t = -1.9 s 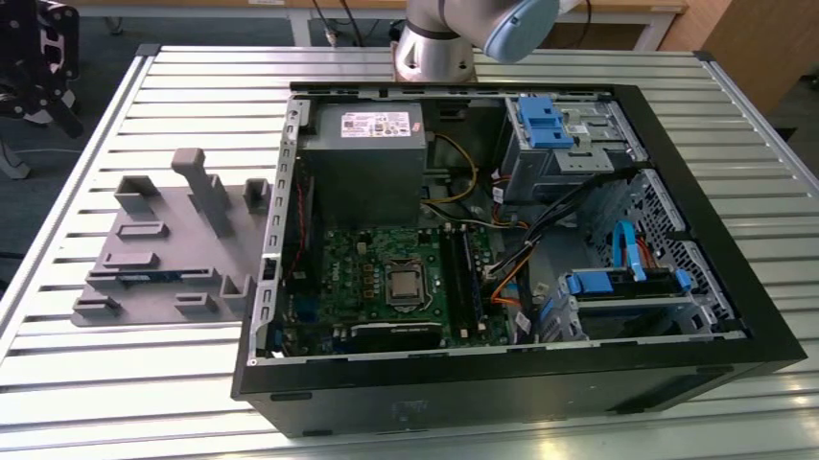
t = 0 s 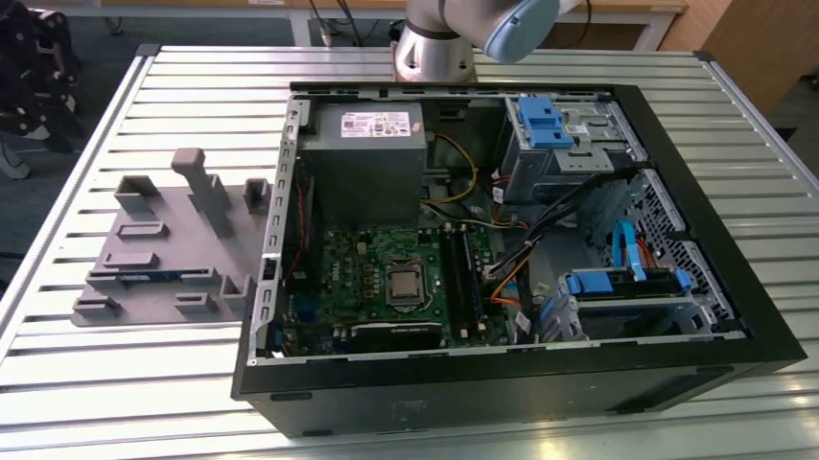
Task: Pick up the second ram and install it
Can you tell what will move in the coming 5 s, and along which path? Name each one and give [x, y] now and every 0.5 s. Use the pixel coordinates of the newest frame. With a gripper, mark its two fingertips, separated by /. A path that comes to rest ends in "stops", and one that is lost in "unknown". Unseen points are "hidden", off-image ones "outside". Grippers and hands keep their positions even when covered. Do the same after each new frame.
gripper: [78, 145]/[72, 152] [82, 142]/[66, 163] [84, 143]/[65, 172] [88, 151]/[69, 180] [91, 160]/[74, 189] [92, 167]/[78, 196] [94, 179]/[79, 209] [99, 185]/[84, 215] [104, 191]/[89, 220] [106, 204]/[94, 227] [109, 213]/[98, 236]

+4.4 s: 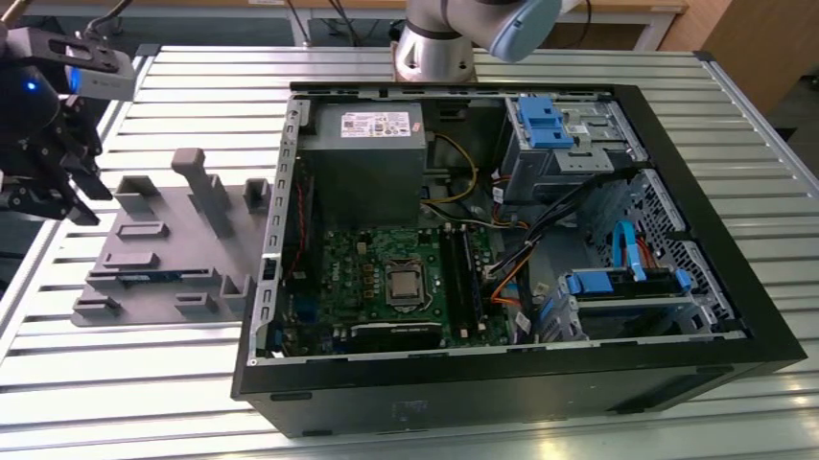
gripper: [105, 202]/[94, 225] [108, 211]/[97, 234] [114, 218]/[103, 241] [120, 224]/[110, 247] [125, 230]/[114, 253] [128, 239]/[118, 262] [133, 243]/[123, 266] [137, 248]/[128, 270] [141, 252]/[132, 274] [145, 256]/[136, 278] [149, 259]/[140, 282]

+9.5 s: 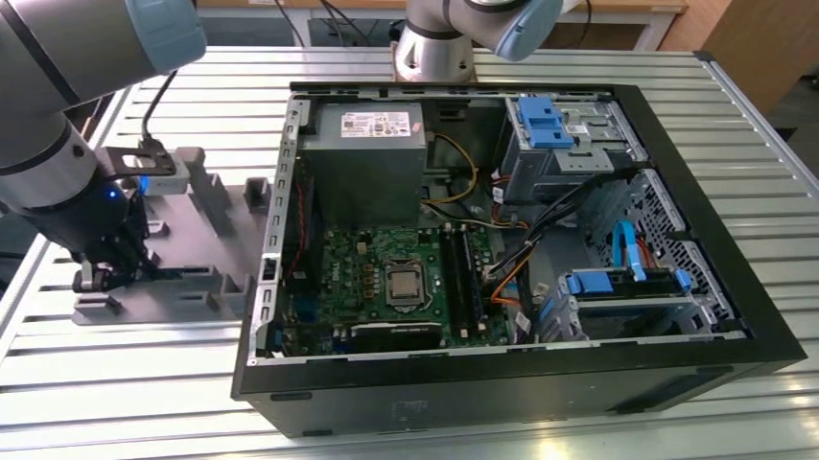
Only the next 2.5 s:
RAM stick: [151, 275] [145, 268] [138, 260] [129, 249] [120, 238] [113, 229]
gripper: [151, 276]/[150, 279] [146, 271]/[145, 274] [139, 264]/[138, 267] [130, 254]/[129, 257] [120, 243]/[118, 247] [109, 232]/[107, 235]

